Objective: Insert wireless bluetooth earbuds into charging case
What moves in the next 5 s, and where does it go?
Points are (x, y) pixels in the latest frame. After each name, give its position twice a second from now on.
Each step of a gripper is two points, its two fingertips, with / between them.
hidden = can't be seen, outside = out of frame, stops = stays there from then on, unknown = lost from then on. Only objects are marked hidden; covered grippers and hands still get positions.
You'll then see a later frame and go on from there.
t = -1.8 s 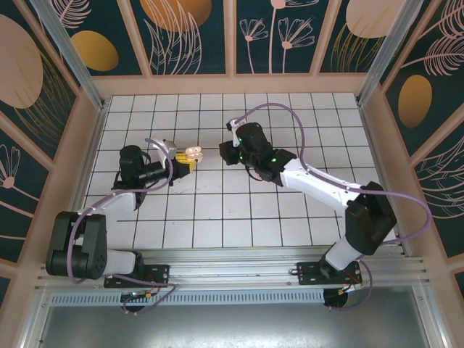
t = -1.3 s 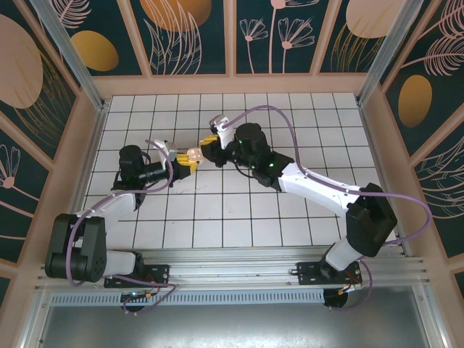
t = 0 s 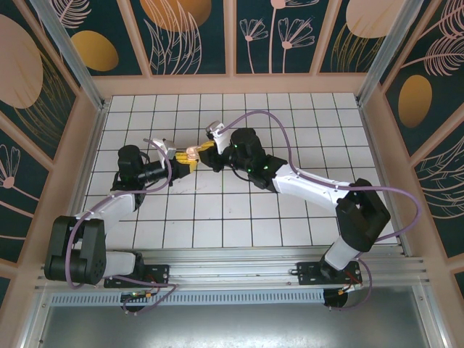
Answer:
pale pink charging case: (193, 153) (192, 153) (192, 154) (191, 154) (191, 153) (191, 153) (192, 152) (186, 149) (176, 144) (168, 140) (168, 139)
pale pink earbud: (196, 150) (195, 151) (195, 151) (194, 152) (192, 153) (192, 154) (202, 176) (206, 184) stops
robot's left gripper: (194, 157)/(196, 160) (192, 158)/(194, 161) (191, 158)/(193, 161) (191, 158)/(193, 161) (191, 157)/(193, 160) (192, 157)/(194, 161) (192, 157)/(194, 160) (189, 153)/(192, 156) (175, 146)/(178, 148) (169, 145)/(172, 146) (169, 144)/(172, 144)
robot's right gripper: (197, 151)/(200, 147) (198, 148)/(201, 145) (198, 151)/(201, 147) (195, 153)/(198, 149) (194, 154)/(197, 150) (193, 155)/(197, 150) (193, 159)/(200, 150) (209, 152)/(218, 147) (212, 180)/(221, 182) (201, 180)/(207, 181) (203, 183)/(208, 183)

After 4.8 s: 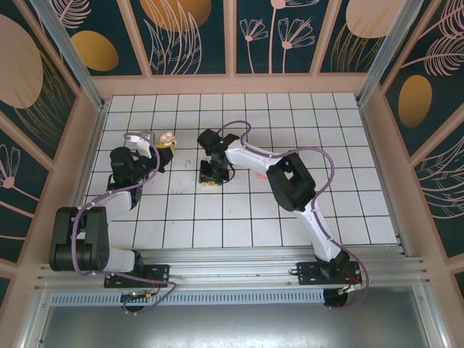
pale pink charging case: (168, 139) (168, 139) (168, 139) (169, 138) (171, 138) (171, 138) (171, 138) (171, 138) (171, 139) (174, 141) (185, 149)
pale pink earbud: (204, 185) (205, 185) hidden hidden hidden (240, 209) (240, 209) (241, 208) (241, 208) (241, 208) hidden
robot's left gripper: (169, 144)/(172, 144) (169, 144)/(172, 145) (169, 143)/(172, 144) (170, 144)/(173, 144) (171, 143)/(174, 144) (172, 143)/(174, 144) (172, 143)/(174, 144) (172, 143)/(174, 144) (172, 144)/(175, 145) (172, 144)/(175, 145) (185, 154)/(188, 156)
robot's right gripper: (202, 183)/(208, 183) (204, 184)/(209, 184) (210, 186)/(214, 185) (237, 203)/(240, 201) (243, 207)/(245, 204) (235, 207)/(240, 200) (234, 194)/(243, 194) (237, 204)/(244, 206) (237, 204)/(243, 206) (239, 205)/(242, 206) (230, 169)/(233, 170)

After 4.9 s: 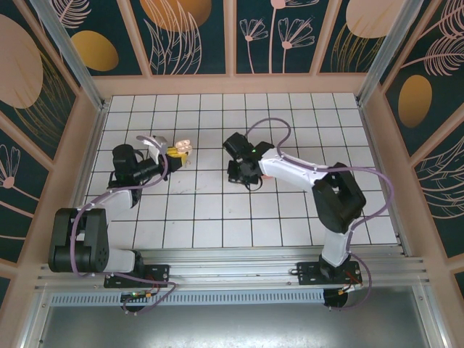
robot's right gripper: (233, 179)/(237, 180) (205, 145)/(208, 144) (194, 144)/(196, 141) (192, 146)/(195, 143) (191, 146)/(193, 143) (192, 146)/(194, 143) (191, 148)/(194, 146) (188, 151)/(194, 145) (185, 152)/(194, 144) (186, 147)/(195, 140) (197, 137)/(201, 135)

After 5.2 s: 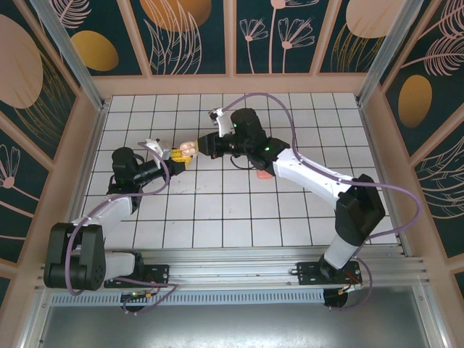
pale pink charging case: (188, 149) (188, 149) (181, 143) (155, 136) (151, 138) stops
pale pink earbud: (191, 151) (191, 151) (184, 143) (159, 136) (155, 137) stops
pale pink earbud: hidden hidden (188, 163) (188, 163) (188, 163) (188, 163) (188, 163) (188, 163) (192, 163) hidden (233, 197)
robot's left gripper: (188, 153)/(190, 156) (188, 153)/(190, 156) (184, 148)/(187, 151) (157, 141)/(160, 141) (147, 144)/(151, 144) (147, 144)/(150, 144) (148, 144)/(152, 144) stops
robot's right gripper: (195, 142)/(197, 141) (192, 147)/(193, 146) (195, 145)/(198, 144) (193, 138)/(198, 139) (187, 153)/(193, 155) (184, 160)/(190, 162) (183, 161)/(190, 163) (185, 161)/(190, 162) (188, 159)/(192, 159) (208, 170)/(212, 170) (228, 191)/(233, 191)

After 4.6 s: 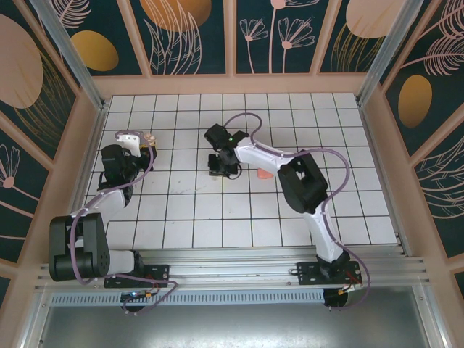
pale pink charging case: (149, 139) (150, 139) (151, 138) (151, 138) (151, 139) (152, 139) (152, 139) (167, 141) (180, 144) stops
pale pink earbud: (152, 138) (154, 138) (154, 138) (154, 138) (155, 138) (155, 138) (156, 138) (170, 141) (183, 144) (186, 147) (186, 148)
robot's left gripper: (149, 144)/(153, 144) (151, 144)/(155, 145) (151, 143)/(155, 144) (151, 144)/(155, 144) (151, 144)/(155, 144) (151, 144)/(155, 144) (153, 144)/(156, 144) (163, 144)/(167, 146) (180, 149)/(182, 151) (182, 150)/(185, 153) (183, 150)/(185, 153)
robot's right gripper: (212, 174)/(217, 174) (230, 193)/(234, 193) (229, 193)/(238, 194) (228, 188)/(237, 190) (230, 193)/(237, 194) (230, 195)/(235, 196) (230, 195)/(235, 196) (230, 194)/(234, 195) (216, 167)/(219, 167) (200, 148)/(203, 147) (186, 140)/(189, 139)

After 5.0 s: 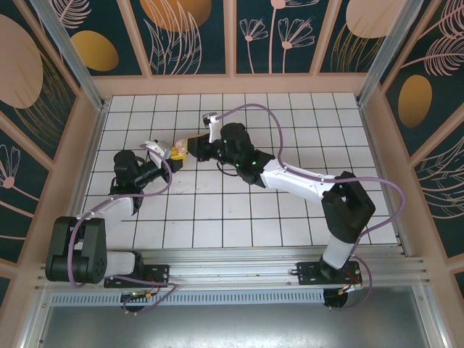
pale pink charging case: (182, 146) (182, 146) (181, 146) (181, 145) (182, 147) (183, 147) (183, 147) (184, 147) (187, 149) (191, 149) (191, 152)
pale pink earbud: (186, 148) hidden hidden hidden hidden hidden hidden hidden (191, 151) (196, 151) hidden
robot's right gripper: (186, 140)/(189, 139) (182, 142)/(185, 141) (181, 143)/(184, 141) (180, 143)/(183, 141) (181, 148)/(184, 146) (179, 150)/(185, 146) (180, 150)/(185, 145) (181, 148)/(186, 144) (195, 133)/(202, 129) (189, 136)/(193, 133) (192, 145)/(194, 142)

